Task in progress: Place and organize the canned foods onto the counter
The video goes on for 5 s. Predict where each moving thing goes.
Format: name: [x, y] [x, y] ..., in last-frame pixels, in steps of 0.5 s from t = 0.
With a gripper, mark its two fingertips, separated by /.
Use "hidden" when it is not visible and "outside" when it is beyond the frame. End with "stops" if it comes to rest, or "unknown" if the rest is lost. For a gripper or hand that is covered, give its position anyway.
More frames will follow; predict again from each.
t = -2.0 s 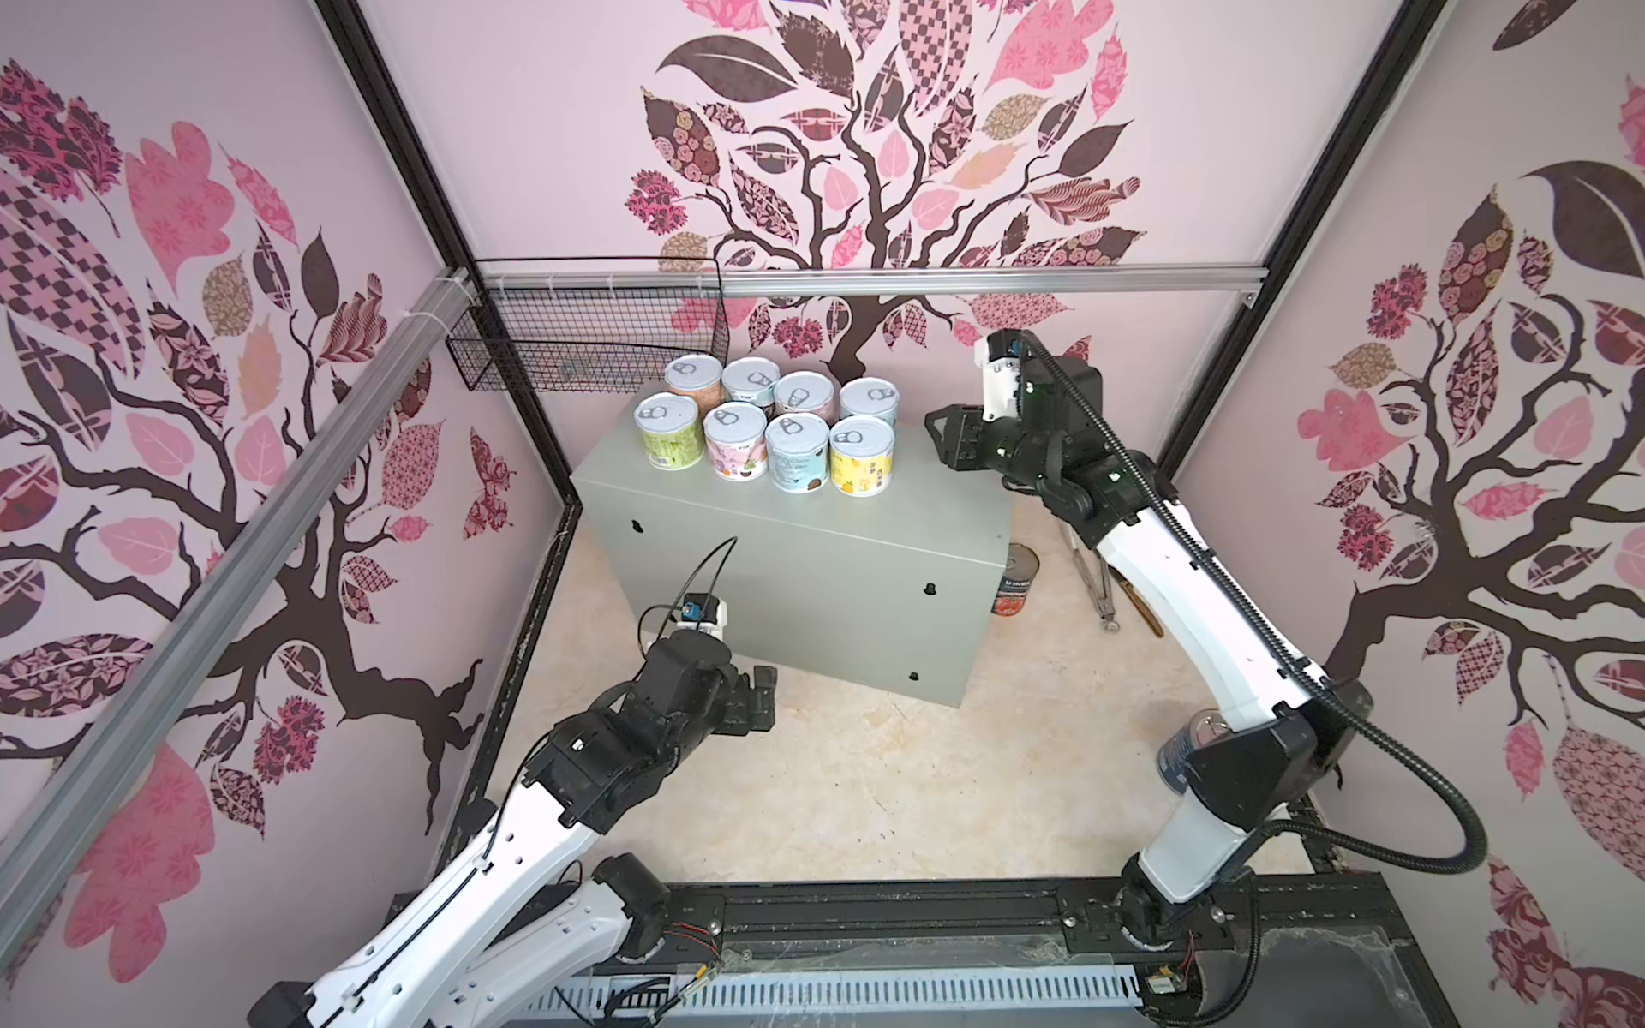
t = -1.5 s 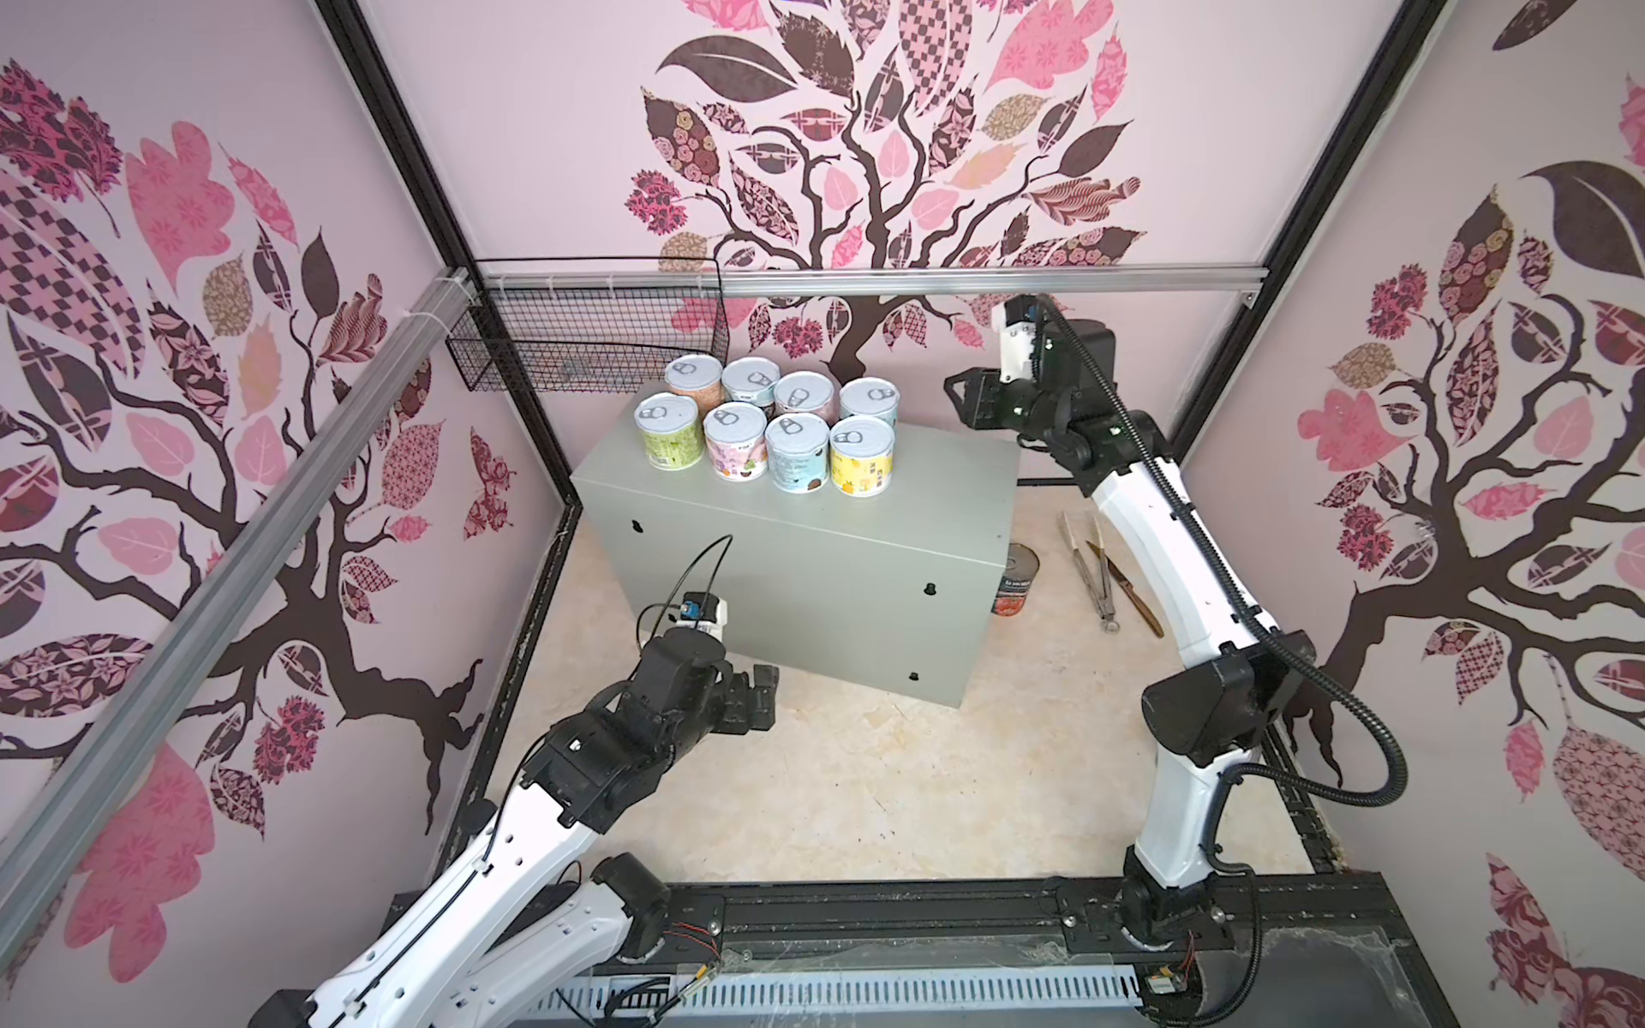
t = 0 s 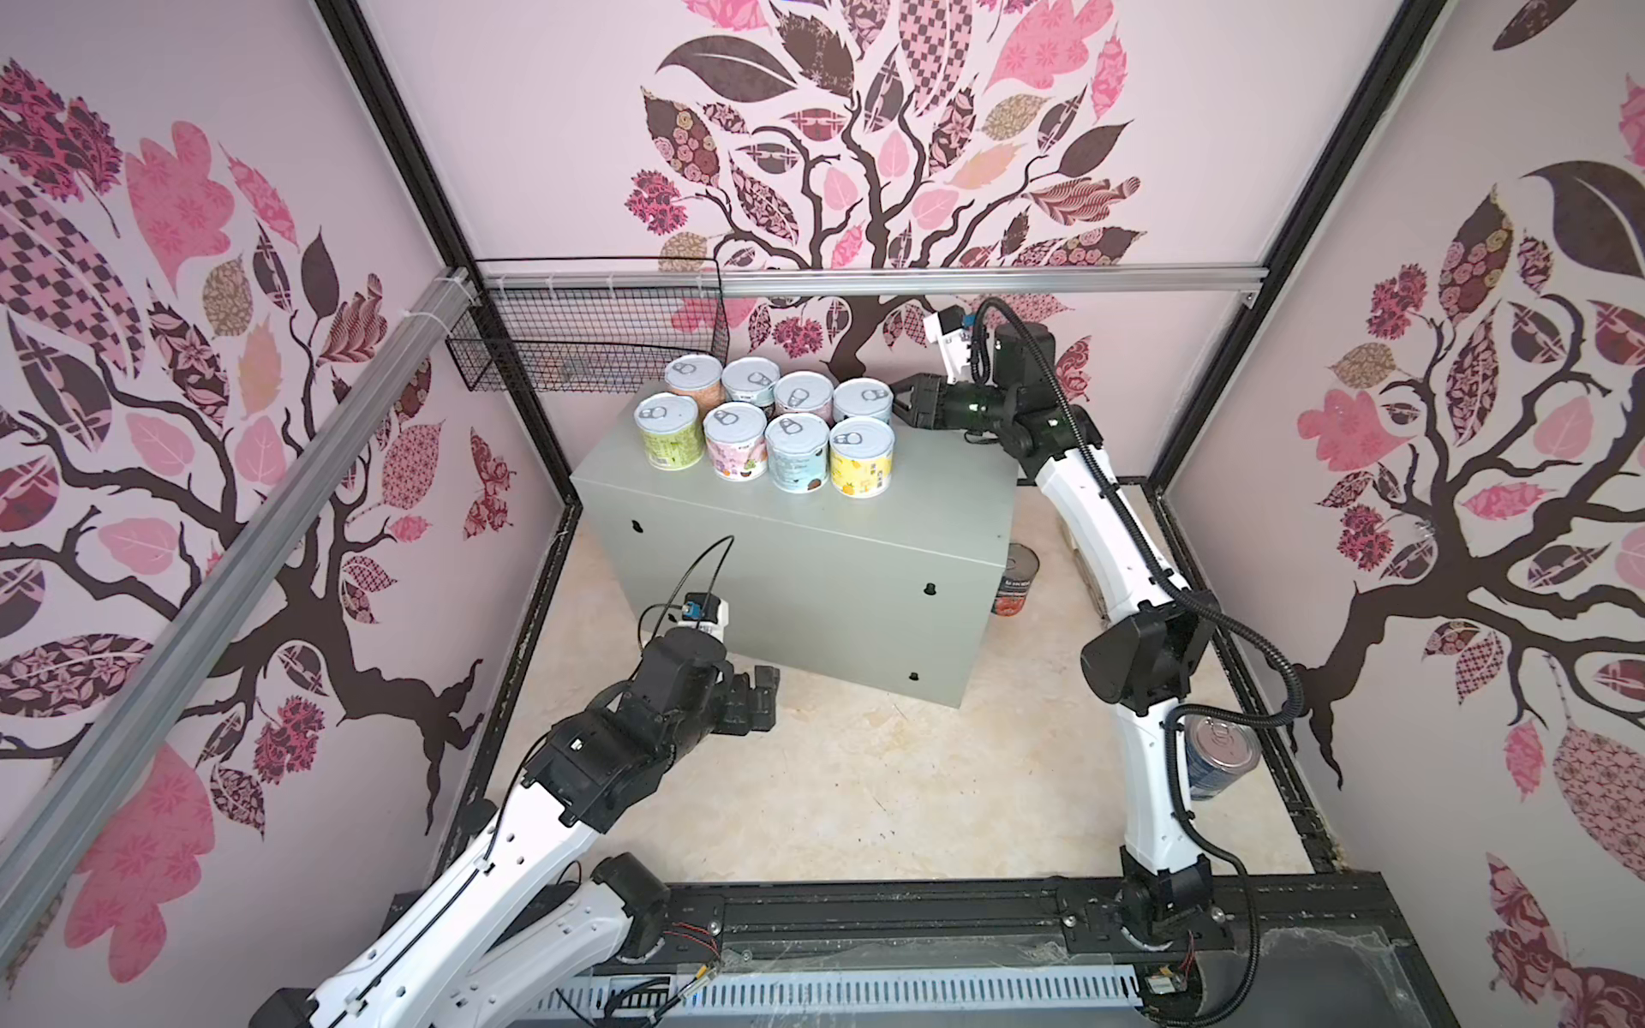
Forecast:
robot's left gripper: [707, 670]/[777, 675] [705, 669]/[776, 675] [704, 669]/[775, 674] [699, 668]/[770, 672] [705, 691]/[777, 696] [702, 731]/[771, 726] [708, 748]/[773, 736] [721, 741]/[785, 730] stops
robot's right gripper: [874, 394]/[884, 394] [871, 396]/[881, 395] [873, 396]/[893, 394] [930, 366]/[959, 365] [1013, 450]/[1056, 452] [1036, 568]/[1094, 585] [1023, 585]/[1078, 608] [1008, 536]/[1058, 561] [1000, 518]/[1051, 541] [995, 538]/[1045, 560] [995, 548]/[1047, 568]

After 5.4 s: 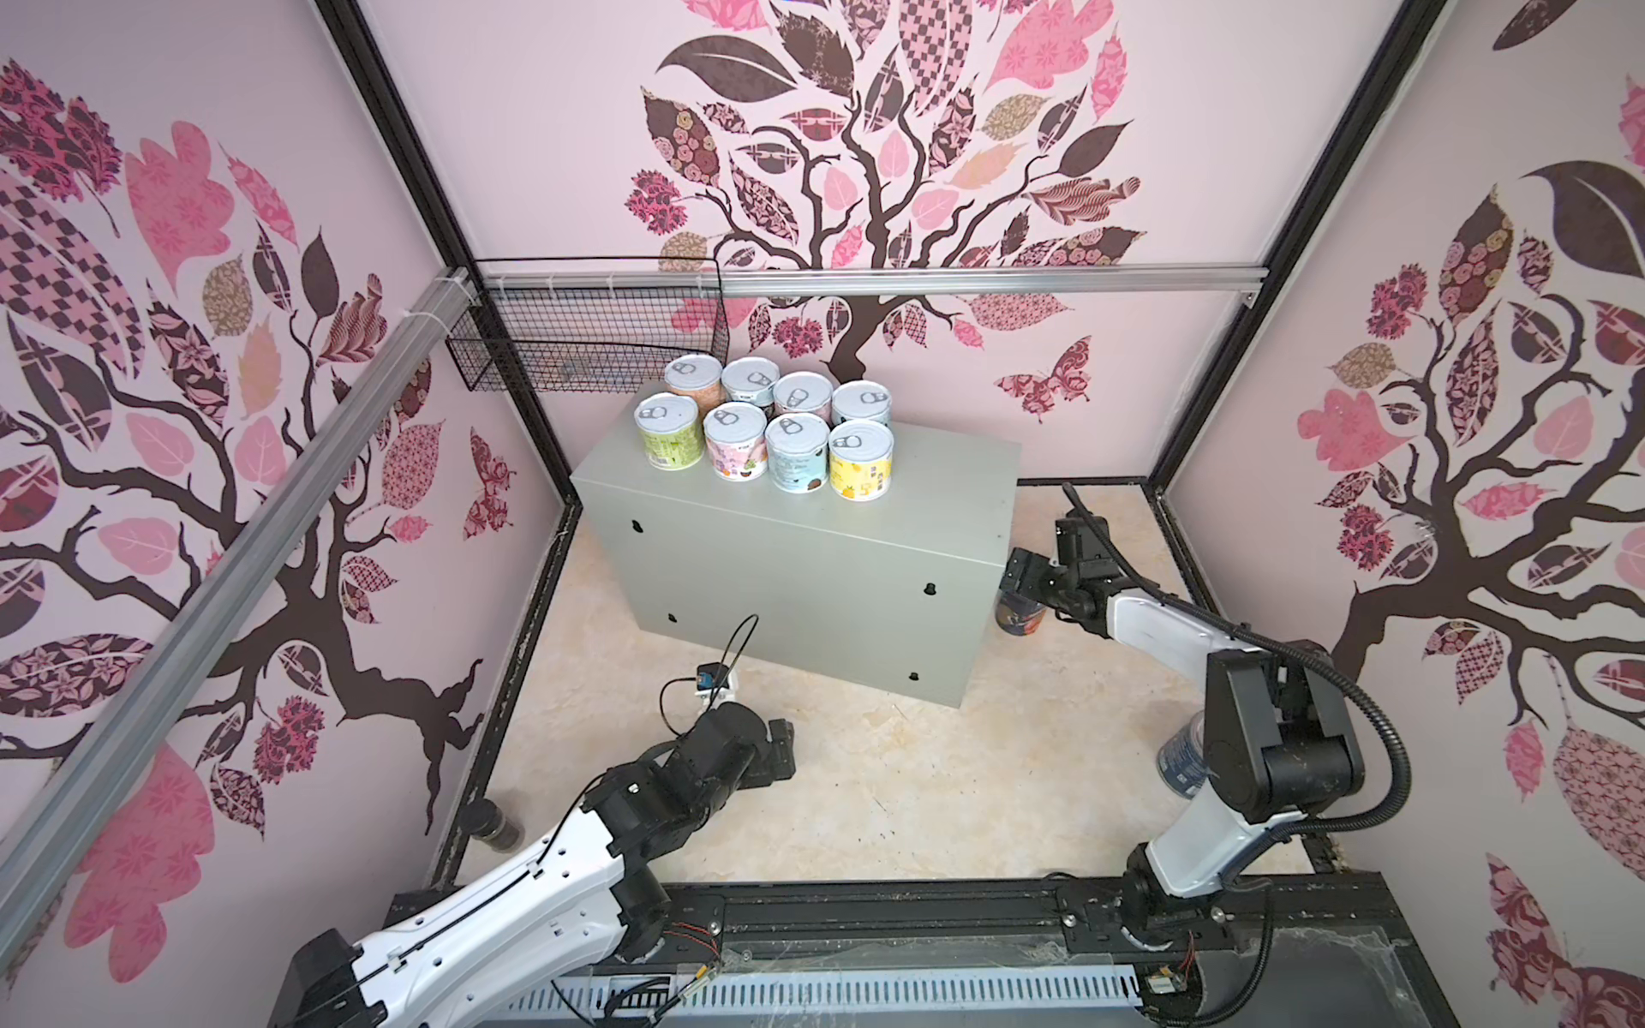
tall dark navy tomato can: [1023, 599] [1047, 610] [1052, 612] [1051, 612] [1049, 610] [1046, 603] [1044, 597] [1044, 594] [1044, 614] [1058, 618] [1081, 590]
robot's right gripper: [1008, 568]/[1062, 588] [1037, 603]/[1095, 625] [1028, 614]/[1087, 632] [1021, 623]/[1077, 648] [1023, 600]/[1078, 627] [1016, 582]/[1071, 606] [1021, 583]/[1064, 600] [1022, 583]/[1063, 599] [1025, 608]/[1068, 623] [1036, 611]/[1081, 625] [1054, 593]/[1104, 603]

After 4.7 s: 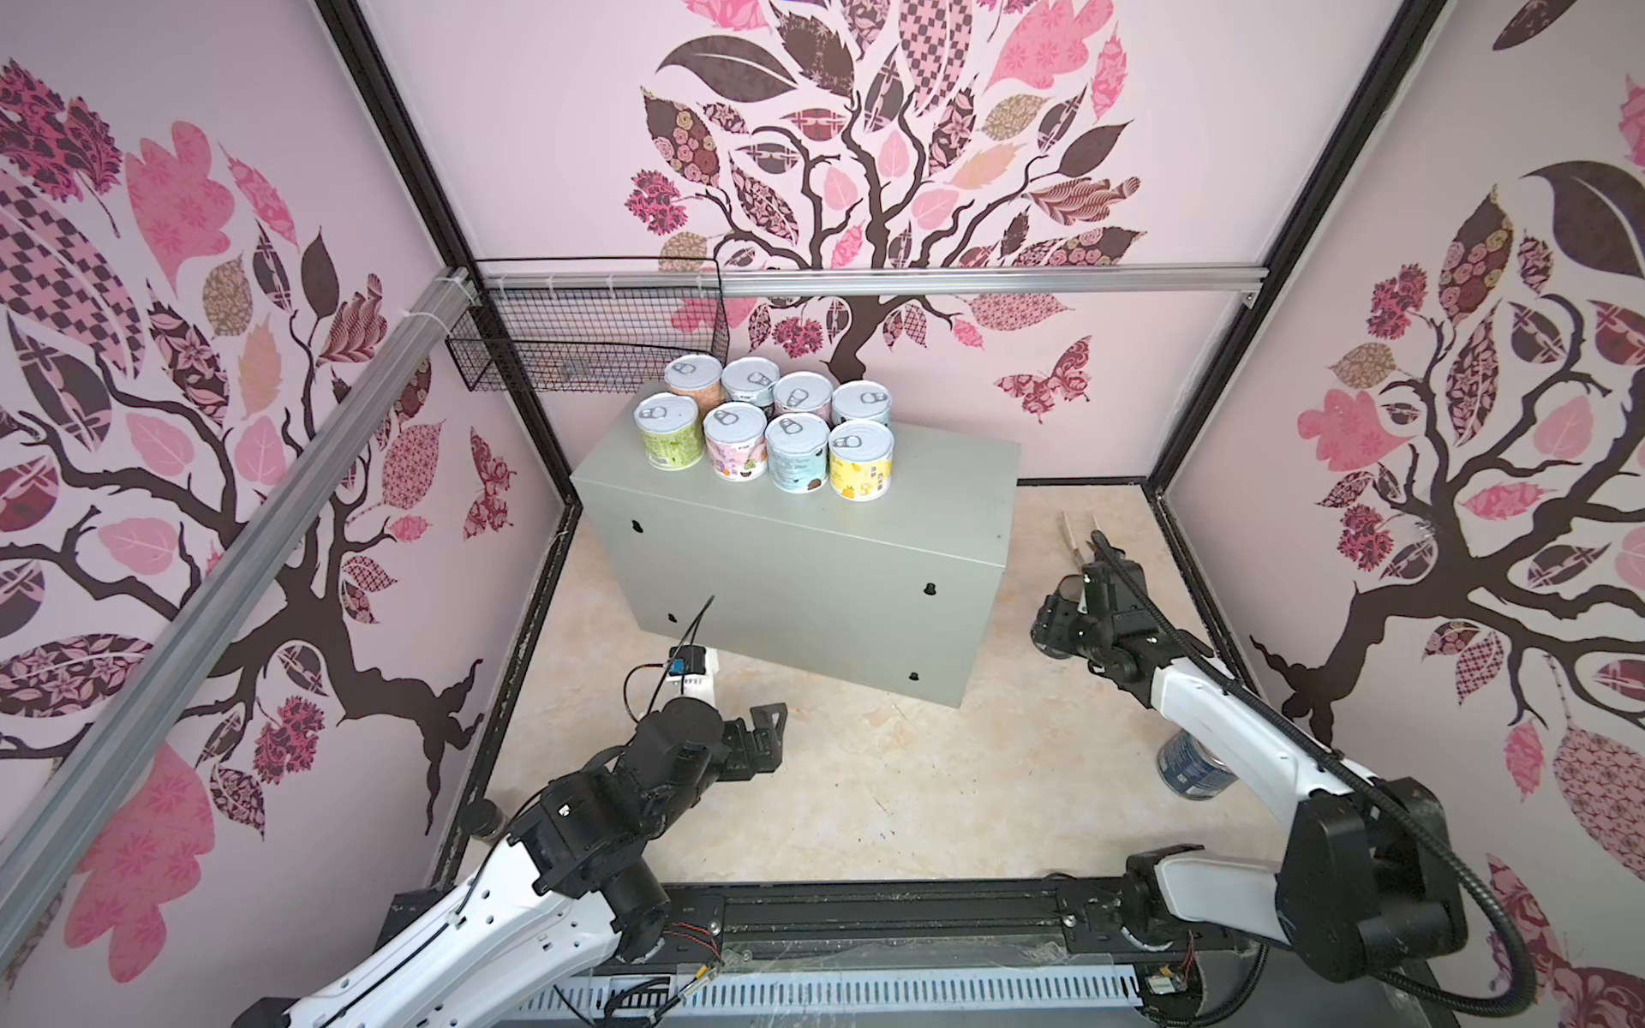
tall dark navy tomato can: [1064, 619] [1092, 571] [1118, 522] [1111, 457] [1052, 419] [989, 411] [953, 409] [929, 407] stops
robot's left gripper: [721, 714]/[786, 711] [725, 706]/[791, 706] [727, 702]/[793, 704] [732, 672]/[801, 680] [734, 645]/[804, 649] stops
robot's right gripper: [1041, 613]/[1088, 626] [1063, 568]/[1116, 577] [1085, 523]/[1143, 528] [1077, 462]/[1135, 462] [1022, 429]/[1077, 425] [955, 421]/[1008, 411] [921, 425]/[971, 413] [898, 416]/[948, 403] [890, 408]/[947, 393] [887, 402]/[951, 384] [942, 387]/[1014, 368]

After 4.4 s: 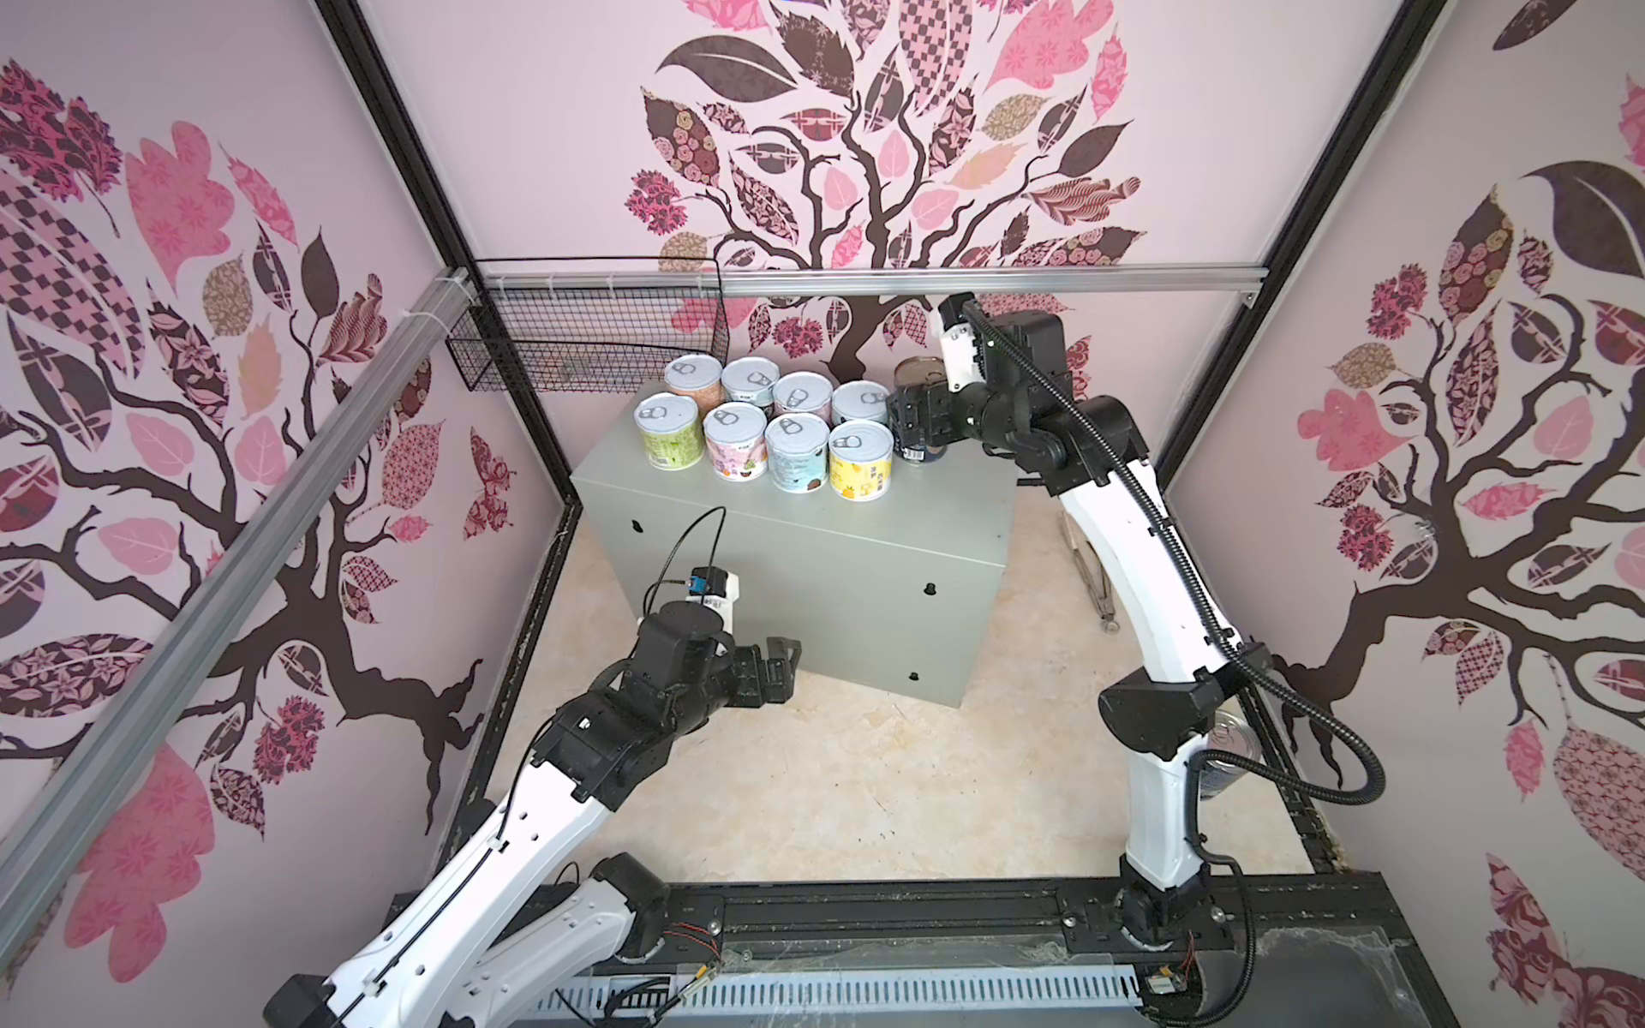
robot's right gripper: [887, 402]/[950, 385] [923, 389]/[996, 368] [1035, 367]/[1053, 369] [981, 350]/[988, 353] [954, 363]/[955, 365] [929, 373]/[930, 376] [911, 388]/[912, 391] [906, 401]/[908, 403] [913, 399]/[918, 405] [1005, 367]/[1033, 380] [1059, 474]/[1122, 494]

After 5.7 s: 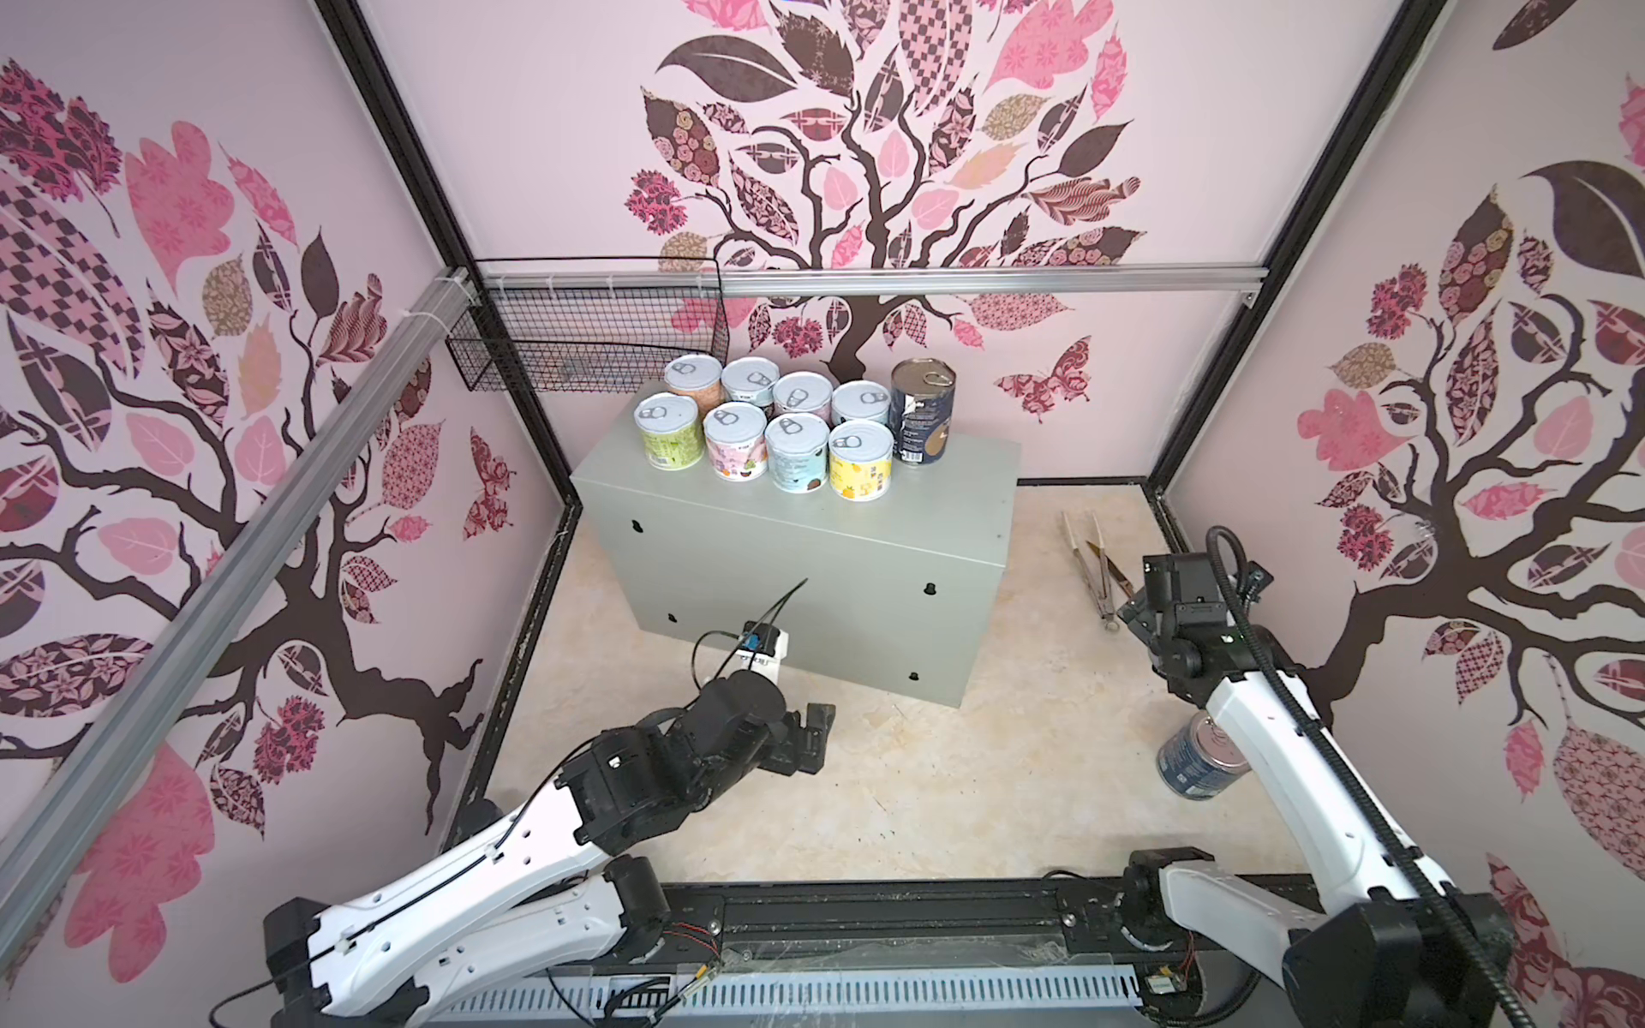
large blue can with silver lid: [1205, 753] [1205, 753] [1205, 753] [1205, 753] [1205, 753] [1205, 753] [1207, 755] [1208, 758] [1208, 758] [1203, 756] [1165, 731]
robot's left gripper: [764, 696]/[833, 712] [768, 715]/[838, 733] [768, 722]/[837, 741] [770, 730]/[839, 750] stops
robot's right gripper: [1155, 606]/[1215, 660] [1197, 663]/[1245, 733] [1206, 718]/[1251, 791] [1207, 720]/[1255, 791] [1203, 703]/[1253, 772] [1197, 701]/[1246, 768] [1202, 704]/[1251, 771] [1211, 705]/[1260, 775] [1196, 719]/[1245, 786] stops

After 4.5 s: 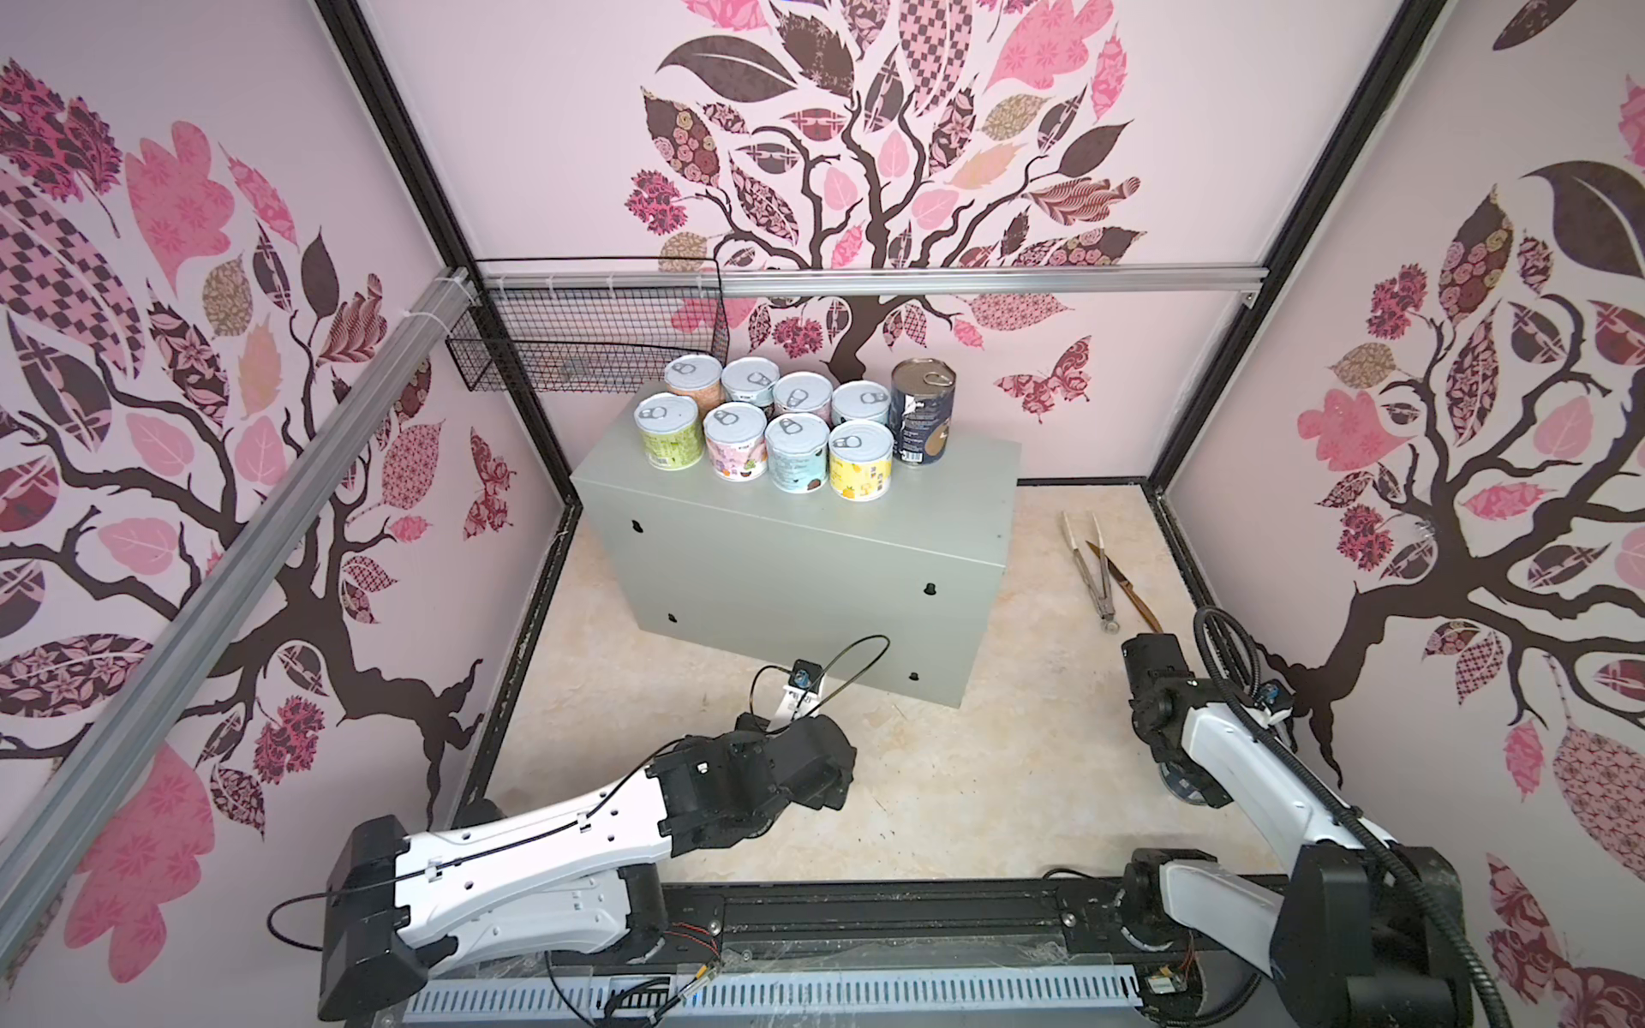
large blue can with silver lid: [1205, 758] [1168, 733] [1130, 708] [1096, 692] [1065, 685] [1038, 679] stops
robot's left gripper: [777, 729]/[847, 752] [783, 728]/[851, 751] [782, 724]/[850, 748] [771, 721]/[841, 743] [757, 717]/[828, 735] [753, 716]/[824, 734] [749, 714]/[821, 731] [750, 715]/[821, 732] [746, 720]/[817, 736] stops
robot's right gripper: [1201, 722]/[1249, 787] [1206, 719]/[1247, 779] [1151, 686]/[1204, 733] [1044, 663]/[1102, 677] [1016, 663]/[1073, 665] [1012, 663]/[1070, 665] [1013, 662]/[1076, 670] [1008, 669]/[1073, 685] [1007, 683]/[1068, 706] stops

